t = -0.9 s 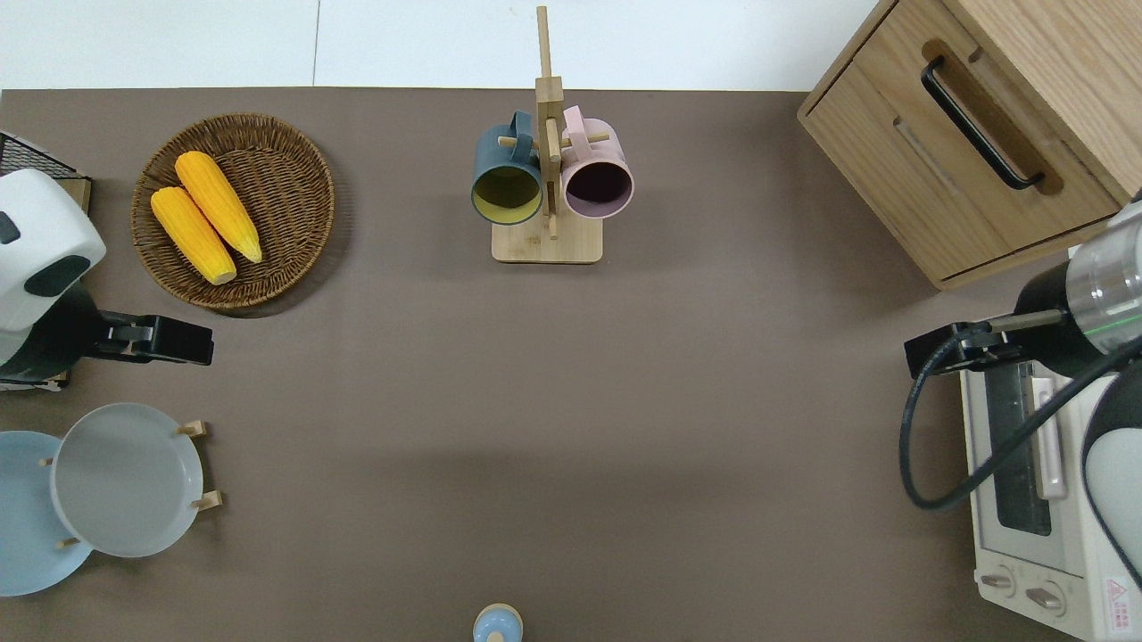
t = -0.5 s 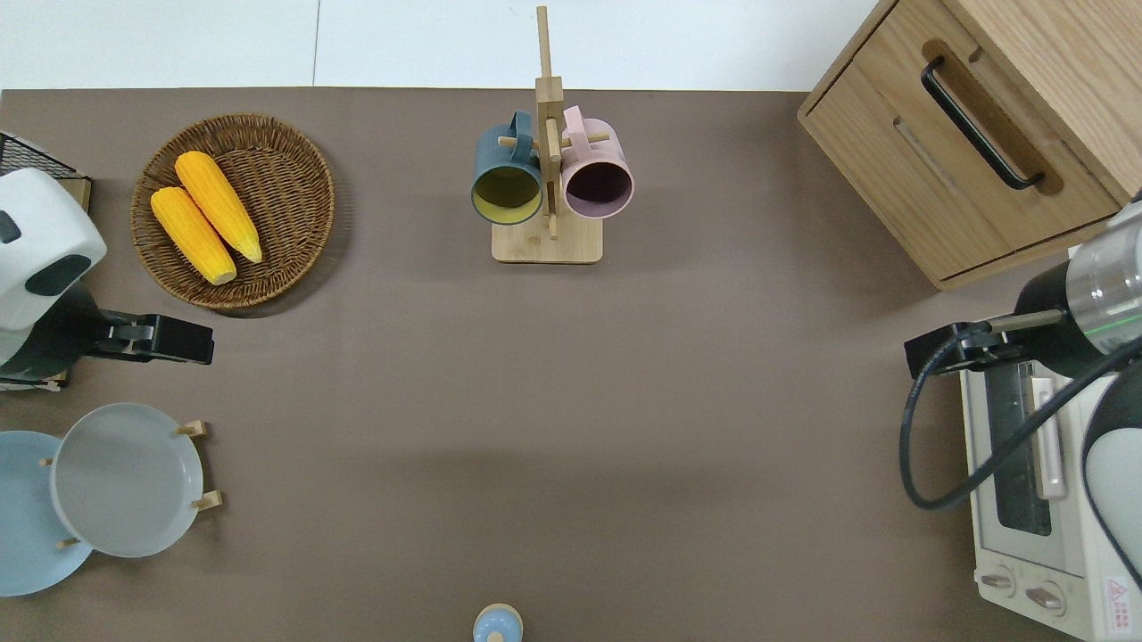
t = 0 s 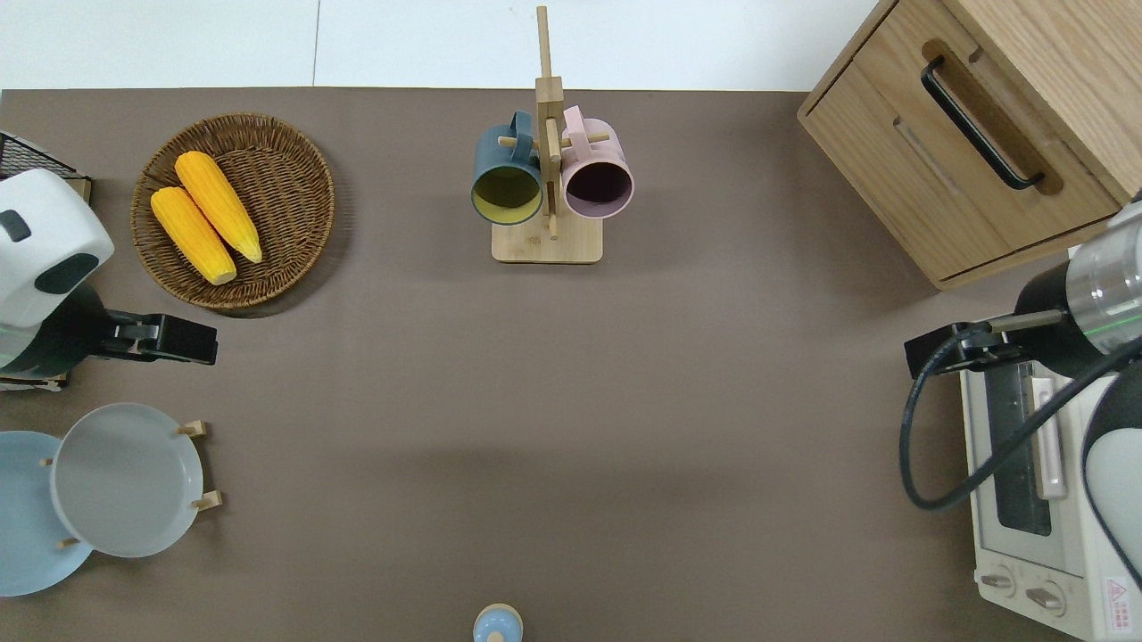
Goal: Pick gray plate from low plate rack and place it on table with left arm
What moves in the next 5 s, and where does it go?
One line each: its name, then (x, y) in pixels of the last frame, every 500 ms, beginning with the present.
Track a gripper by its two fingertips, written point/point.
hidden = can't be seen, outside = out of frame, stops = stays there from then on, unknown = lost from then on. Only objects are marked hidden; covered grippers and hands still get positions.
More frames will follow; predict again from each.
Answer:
gray plate: (127, 480) (127, 480) (127, 480) (127, 480) (127, 480) (127, 480) (127, 480) (127, 480) (130, 478) (109, 480) (88, 482)
robot's left gripper: (208, 354)/(111, 350) (198, 382)/(101, 380) (201, 459)/(104, 457) (176, 486)/(77, 487) (118, 490)/(17, 501) (112, 491)/(15, 505) (120, 498)/(29, 513) (123, 494)/(38, 508) (108, 490)/(67, 497) (90, 486)/(76, 489) (56, 491)/(41, 493)

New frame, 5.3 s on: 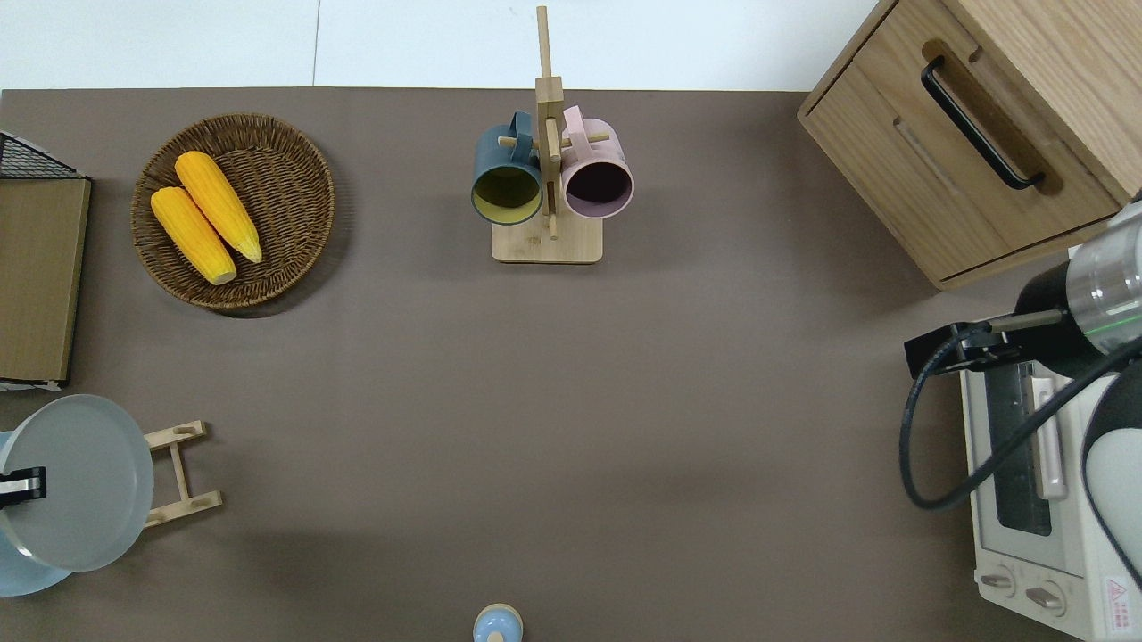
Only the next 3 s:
gray plate: (73, 483) (176, 481) (287, 478) (358, 478) (385, 480) (390, 478) (395, 473)
robot's left gripper: (29, 492)/(13, 495) (118, 482)/(105, 484) (247, 476)/(236, 477) (322, 473)/(313, 472) (346, 474)/(338, 473) (353, 473)/(332, 471) (349, 471)/(309, 466)

